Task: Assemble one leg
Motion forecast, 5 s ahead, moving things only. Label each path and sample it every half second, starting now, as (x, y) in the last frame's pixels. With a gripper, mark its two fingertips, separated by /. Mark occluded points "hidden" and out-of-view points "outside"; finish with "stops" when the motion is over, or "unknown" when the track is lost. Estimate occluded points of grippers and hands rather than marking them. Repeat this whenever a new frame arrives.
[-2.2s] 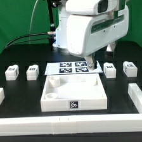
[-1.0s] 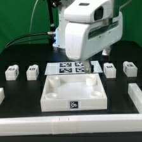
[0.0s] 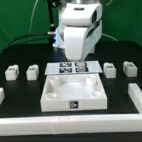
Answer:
white square tabletop: (74, 93) (74, 93) (74, 93) (74, 93) (74, 92) (74, 92) (73, 91) (75, 91) (88, 95) (104, 99) (104, 100)
gripper: (83, 70)/(89, 60) (77, 72)/(77, 62) (76, 72)/(76, 62) (74, 78)/(74, 67) (78, 83)/(77, 71) (78, 80)/(77, 74) (78, 78)/(77, 76) (78, 78)/(78, 76) (93, 82)/(93, 80) (104, 85)/(104, 83) (105, 86)/(105, 85)

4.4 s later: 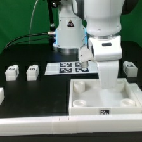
white square tabletop: (104, 99) (104, 100) (104, 101) stops
gripper: (104, 84)/(104, 83) (105, 86)/(105, 85) (104, 88)/(104, 86) (103, 88)/(103, 86) (105, 94)/(101, 81) (105, 94)/(101, 81) (103, 90)/(101, 77) (103, 74)/(102, 64) (99, 74)/(106, 64) (93, 71)/(113, 65) (109, 67)/(129, 63)

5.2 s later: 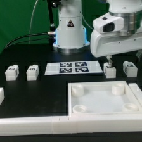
white table leg with tags: (130, 69) (130, 69) (130, 69) (130, 69) (130, 69) (130, 69) (130, 69) (131, 69) (132, 64) (131, 56) (132, 56)
gripper: (116, 66)/(136, 62) (117, 64)/(136, 60) (118, 60)/(137, 57) (122, 60)/(140, 58) (124, 66)/(141, 64) (123, 70)/(141, 68) (124, 71)/(139, 69) (128, 70)/(136, 69) (128, 66)/(136, 65) (128, 56)/(136, 55) (130, 58)/(138, 57)

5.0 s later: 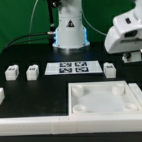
white table leg with tags: (132, 56) (122, 50) (122, 52) (123, 62) (130, 65) (133, 68) (133, 71) (135, 77) (133, 83) (132, 86) (132, 88)
gripper: (130, 58)/(138, 57) (117, 50)/(127, 48) (117, 52)/(127, 50) (118, 58)/(128, 56) (124, 59)/(135, 57) (127, 63)/(138, 61) (125, 67)/(138, 65) (128, 71)/(140, 69) (125, 79)/(138, 77) (125, 80)/(138, 78) (125, 82)/(137, 80)

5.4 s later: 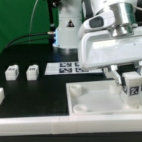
gripper: (124, 85)/(136, 83) (125, 85)/(137, 83) (119, 85)/outside (117, 85)/outside (113, 81)/(141, 76) (115, 78)/outside (119, 80)/outside (121, 78)/outside (116, 86)/outside (119, 87)/(138, 81) (122, 86)/(135, 82)

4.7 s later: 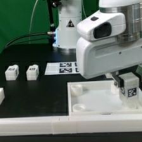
gripper: (122, 86)/(135, 82) (122, 86)/(135, 82) (123, 83)/(136, 84) (125, 82)/(135, 86) (129, 81)/(134, 87) (126, 78)/(140, 90) (120, 80)/outside (115, 85)/outside (117, 87)/outside (124, 86)/(138, 84) (123, 85)/(137, 86)

